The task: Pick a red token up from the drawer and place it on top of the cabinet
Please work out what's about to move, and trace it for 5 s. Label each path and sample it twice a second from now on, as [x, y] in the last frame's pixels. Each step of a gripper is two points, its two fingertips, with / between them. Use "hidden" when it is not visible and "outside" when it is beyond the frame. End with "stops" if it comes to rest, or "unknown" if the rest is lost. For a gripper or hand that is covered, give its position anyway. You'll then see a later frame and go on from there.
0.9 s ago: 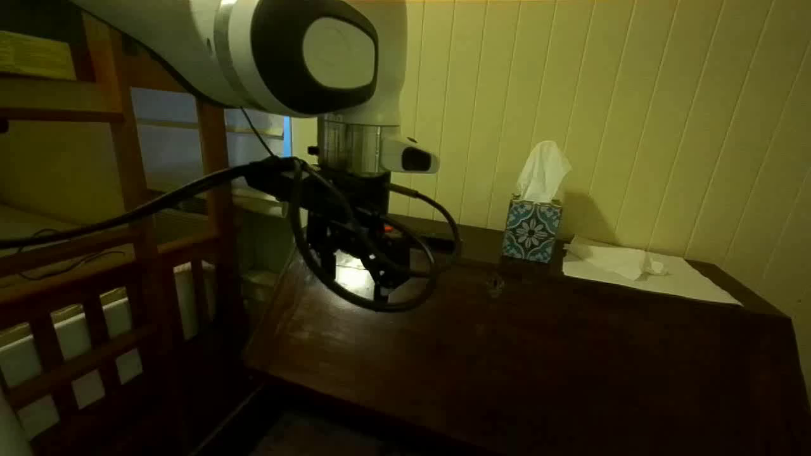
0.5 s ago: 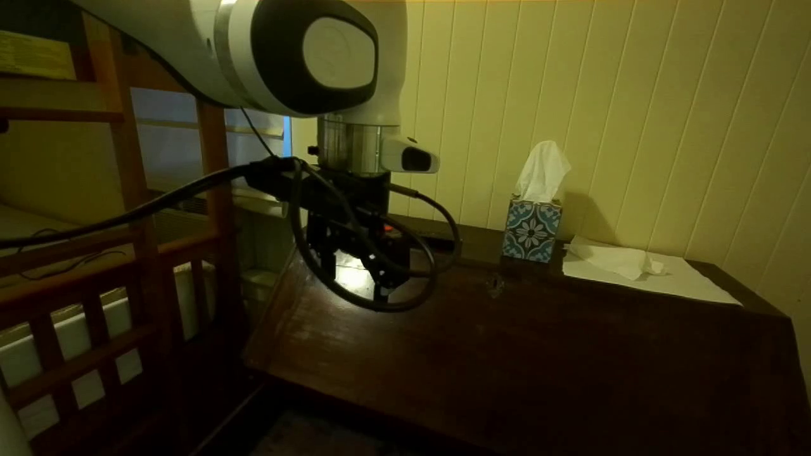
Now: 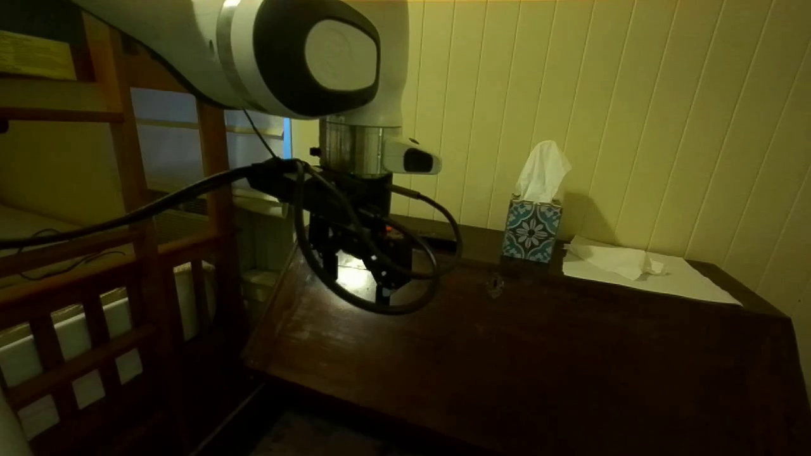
gripper: [384, 307]/[336, 283] [398, 363]/[352, 332] [387, 429]/[344, 391] outside/[365, 438] outside/[365, 437] outside outside outside outside outside outside

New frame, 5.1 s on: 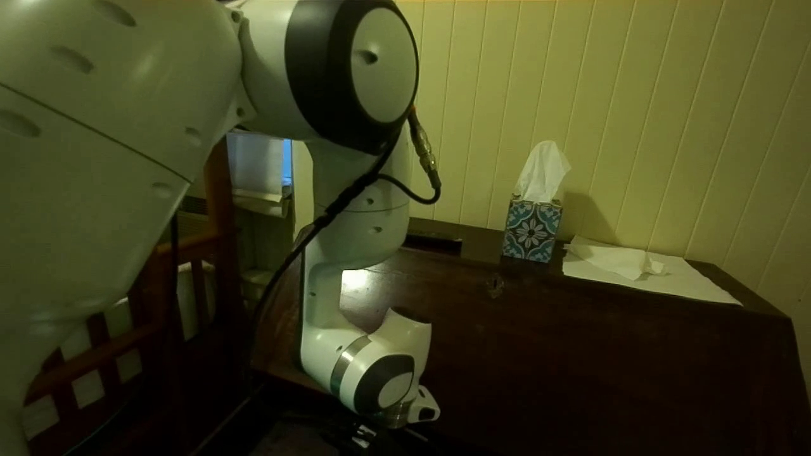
red token: hidden [346, 451] [356, 381] [385, 284] [386, 274] [399, 225] [394, 206] [379, 223] [385, 222] [394, 226] [398, 228]
gripper: outside outside/[341, 450] [367, 381]/[351, 375] [397, 283]/[379, 282] [397, 283]/[378, 281] [408, 222]/[392, 224] [402, 205]/[388, 210] [386, 220]/[374, 224] [385, 219]/[376, 224] [400, 216]/[387, 224] [398, 197]/[373, 209]

